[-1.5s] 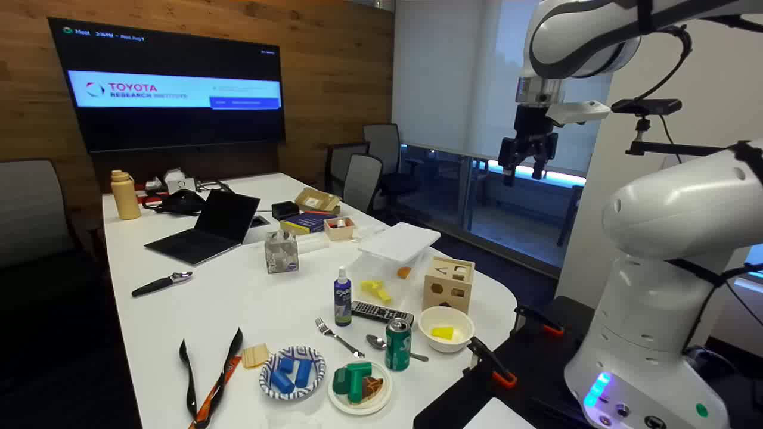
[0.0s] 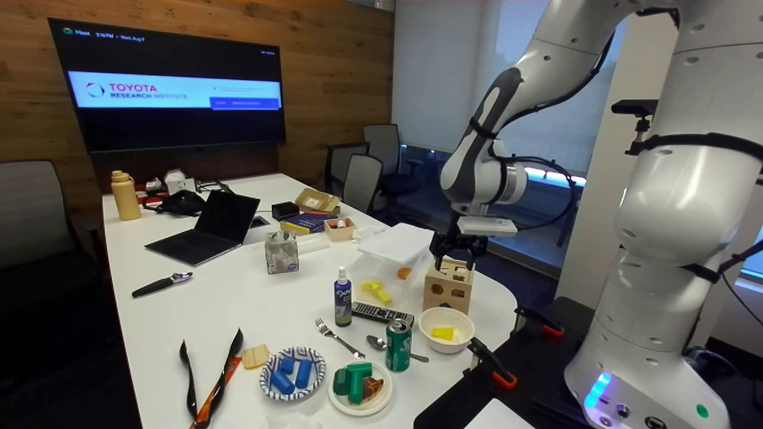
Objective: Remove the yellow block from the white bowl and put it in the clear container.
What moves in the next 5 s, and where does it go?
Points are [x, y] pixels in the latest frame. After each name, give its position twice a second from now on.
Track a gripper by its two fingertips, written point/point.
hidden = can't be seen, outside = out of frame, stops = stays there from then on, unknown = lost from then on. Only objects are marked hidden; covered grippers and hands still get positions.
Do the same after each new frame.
yellow block: [442, 332] [442, 332] [442, 332] [444, 332] [446, 335] [448, 337] [451, 340] [430, 299] [409, 258] [394, 240] [392, 267]
gripper: [468, 268]/[439, 268] [467, 297]/[437, 293] [468, 312]/[438, 308] [462, 331]/[433, 326] [462, 336]/[438, 332] [457, 336]/[437, 334] [462, 347]/[440, 347] [450, 303]/[430, 307] [414, 246]/[397, 249] [399, 238]/[383, 241] [398, 256]/[382, 259]

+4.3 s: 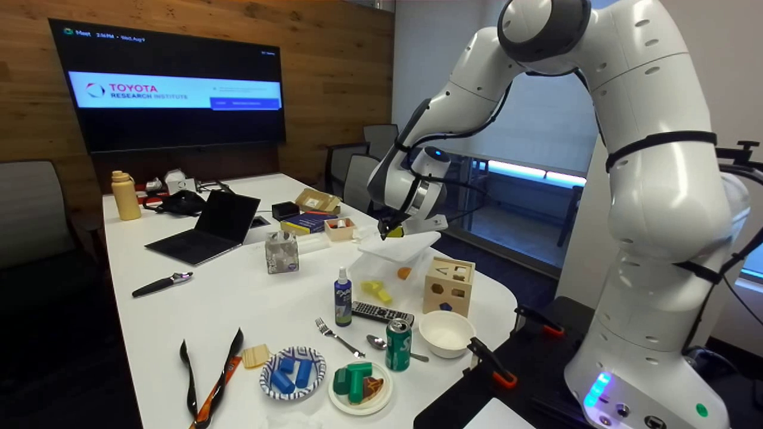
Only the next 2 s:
yellow block: [395, 231] [393, 258] [392, 283] [395, 299] [395, 299]
gripper: [401, 235]/[385, 238] [398, 249]/[382, 252] [402, 262]/[380, 265] [396, 255]/[373, 257] [404, 240]/[381, 241]

